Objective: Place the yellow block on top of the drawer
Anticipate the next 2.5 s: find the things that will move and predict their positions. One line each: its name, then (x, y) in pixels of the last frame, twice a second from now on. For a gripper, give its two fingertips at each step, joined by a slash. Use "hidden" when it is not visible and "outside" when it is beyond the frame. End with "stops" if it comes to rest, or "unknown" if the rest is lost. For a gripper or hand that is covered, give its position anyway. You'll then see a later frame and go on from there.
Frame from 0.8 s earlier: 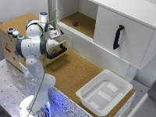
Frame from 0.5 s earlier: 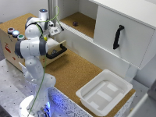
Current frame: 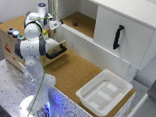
gripper: (46, 29)/(43, 31) (43, 26)/(40, 28) (41, 25)/(39, 27) (41, 26)/(38, 27) (41, 26)/(38, 28) (44, 21)/(37, 25)

